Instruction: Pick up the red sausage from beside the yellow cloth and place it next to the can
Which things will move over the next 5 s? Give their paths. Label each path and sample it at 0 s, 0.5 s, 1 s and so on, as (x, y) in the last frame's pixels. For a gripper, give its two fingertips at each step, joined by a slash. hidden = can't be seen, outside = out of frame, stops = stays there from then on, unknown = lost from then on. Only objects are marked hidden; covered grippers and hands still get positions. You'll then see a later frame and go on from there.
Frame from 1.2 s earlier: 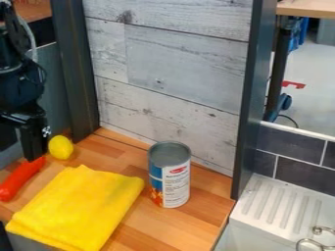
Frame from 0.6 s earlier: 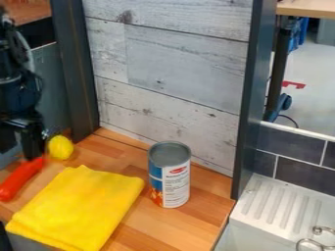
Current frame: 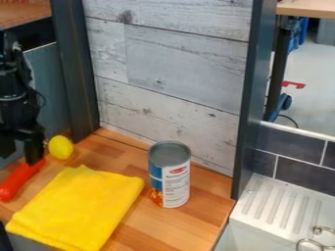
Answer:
red sausage: (20, 178) (22, 178) (28, 178) (24, 168) (30, 147) (58, 120) (99, 128) (118, 139) (123, 146) (125, 151) (126, 151)
black robot gripper: (35, 163)/(5, 156) (40, 175)/(13, 168) (33, 180)/(6, 174) (30, 175)/(7, 168) (38, 158)/(17, 154) (68, 130)/(47, 134) (111, 130)/(90, 144) (128, 140)/(113, 152) (135, 147)/(122, 160) (136, 151)/(123, 165) (132, 141)/(113, 158)

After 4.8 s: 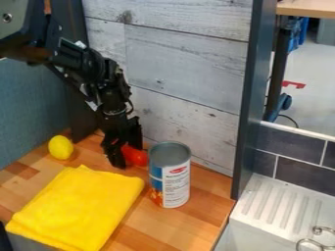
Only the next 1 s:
black robot gripper: (137, 149)/(120, 168) (124, 130)/(103, 145) (111, 110)/(85, 122)

